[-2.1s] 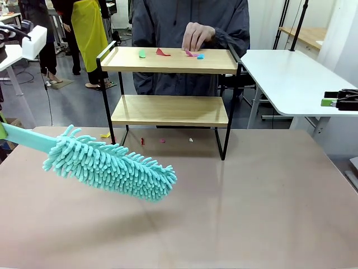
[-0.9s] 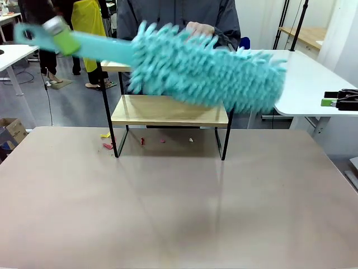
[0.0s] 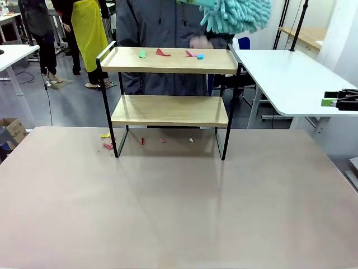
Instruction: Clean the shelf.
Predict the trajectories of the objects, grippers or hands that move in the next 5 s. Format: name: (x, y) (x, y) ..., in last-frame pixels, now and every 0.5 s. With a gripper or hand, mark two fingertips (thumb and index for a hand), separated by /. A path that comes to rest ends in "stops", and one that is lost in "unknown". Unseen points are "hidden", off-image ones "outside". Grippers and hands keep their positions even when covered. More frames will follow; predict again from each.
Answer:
turquoise microfiber duster: (218, 6) (217, 13) (216, 20) (220, 30) (228, 46) (215, 50) (169, 50) (115, 48) (94, 30) (107, 18) (116, 48)
green paper scrap: (142, 54) (142, 54) (142, 54) (142, 54) (142, 54) (142, 54) (140, 55) hidden (124, 99) stops
large red paper scrap: (162, 53) (162, 53) (162, 53) (162, 53) (162, 53) (162, 53) (149, 54) hidden (114, 156) stops
large pink paper scrap: (191, 54) (191, 54) (191, 54) (191, 54) (191, 54) (191, 54) hidden hidden (81, 138) stops
blue paper scrap: (200, 57) (200, 57) (200, 57) (200, 57) (200, 57) (200, 57) hidden hidden (111, 145) (111, 145) hidden
robot's left gripper: outside (197, 3)/(190, 4) (223, 27)/(216, 28) (227, 39)/(221, 40) (234, 58)/(228, 59) (224, 66)/(219, 66) (181, 64)/(176, 64) (114, 68)/(109, 67) (82, 42)/(76, 40) (96, 40)/(90, 38) (133, 7)/(127, 9)

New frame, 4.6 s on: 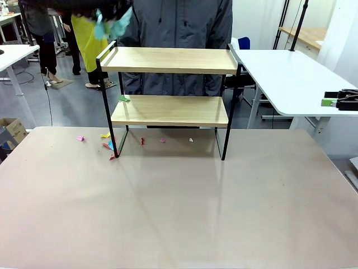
turquoise microfiber duster: (111, 16) (117, 56) (123, 97) (130, 138) (107, 159) (103, 167) stops
robot's left gripper: (104, 33)/(98, 32) (139, 9)/(134, 11) (119, 66)/(117, 67) (76, 118)/(75, 115) (49, 144)/(50, 141) stops

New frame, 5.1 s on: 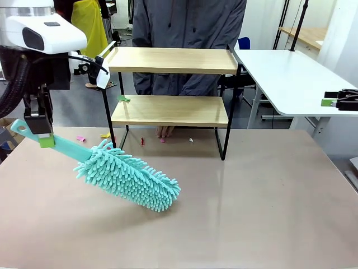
turquoise microfiber duster: (103, 166) (110, 164) (142, 155) (177, 167) (185, 161) (189, 151) (198, 152) (201, 152) (202, 150) (205, 151) (207, 155)
human hand: (157, 132)/(158, 137) (157, 132)/(159, 137) (169, 122)/(171, 128) (200, 99)/(202, 108) outside outside outside outside outside outside outside
robot's left gripper: (48, 145)/(48, 142) (52, 144)/(52, 141) (88, 143)/(87, 141) (142, 169)/(138, 166) (165, 171)/(160, 169) (181, 166)/(176, 165) (196, 173)/(192, 172) (199, 175)/(195, 174) (206, 172)/(202, 172) (215, 172)/(211, 172) (219, 184)/(215, 184)

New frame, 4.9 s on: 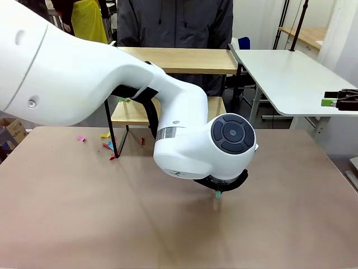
turquoise microfiber duster: (207, 155) (205, 156) (176, 157) (150, 156) (135, 155) (142, 154) (152, 153) (167, 153) (169, 154) (131, 158) (108, 165)
blue paper scrap: (111, 145) (111, 145) (111, 145) hidden hidden hidden hidden hidden (99, 147) stops
small red paper scrap: (142, 141) (142, 141) hidden hidden hidden hidden hidden hidden hidden (102, 141) (102, 141)
robot's left gripper: (219, 183)/(216, 183) (217, 184)/(213, 184) (184, 186)/(181, 186) (133, 184)/(129, 184) (127, 182)/(123, 182) (131, 180)/(127, 180) (143, 176)/(139, 176) (149, 173)/(146, 172) (144, 170)/(141, 168) (97, 166)/(94, 165) (39, 167)/(38, 164)

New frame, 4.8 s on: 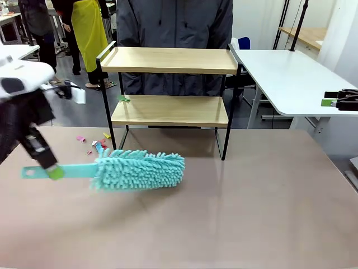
turquoise microfiber duster: (111, 170) (103, 157) (96, 146) (97, 146) (98, 146) (98, 146) (98, 146) (114, 138) (144, 127) (158, 132) (175, 136)
robot's left gripper: (62, 177)/(61, 175) (33, 146)/(32, 143) (34, 142)/(33, 138) (34, 141)/(34, 138) (34, 141)/(34, 138) (34, 141)/(34, 138) (34, 141)/(34, 138) (39, 139)/(38, 136) (94, 135)/(93, 132) (96, 138)/(95, 135) (115, 149)/(114, 146)
robot's right gripper: (325, 96)/(322, 102) (325, 96)/(323, 102) (325, 96)/(322, 102) (325, 96)/(322, 102) (325, 96)/(322, 102) (325, 96)/(322, 102) (323, 95)/(322, 101) (319, 70)/(334, 74) (309, 76)/(323, 79) (307, 77)/(320, 81) (301, 80)/(315, 89)

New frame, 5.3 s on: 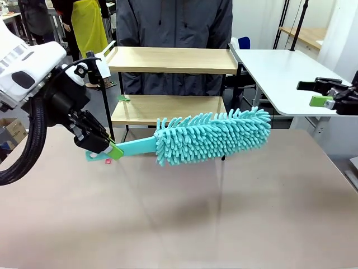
turquoise microfiber duster: (186, 139) (184, 146) (184, 148) (184, 148) (184, 148) (184, 148) (184, 148) (185, 148) (186, 147) (186, 146) (186, 142)
robot's left gripper: (120, 155)/(119, 153) (120, 160)/(120, 157) (120, 161)/(120, 158) (120, 161)/(120, 158) (120, 161)/(120, 158) (119, 161)/(119, 158) (120, 161)/(119, 158) (119, 165)/(117, 151) (108, 152)/(106, 136) (48, 127)/(53, 117) (34, 130)/(42, 117)
robot's right gripper: (298, 87)/(311, 100) (284, 109)/(295, 123) (269, 130)/(280, 145) (255, 139)/(267, 153) (237, 139)/(248, 151) (231, 145)/(231, 145) (233, 142)/(233, 142) (233, 141)/(234, 143) (233, 142)/(235, 144) (233, 142)/(234, 144) (234, 133)/(236, 135)

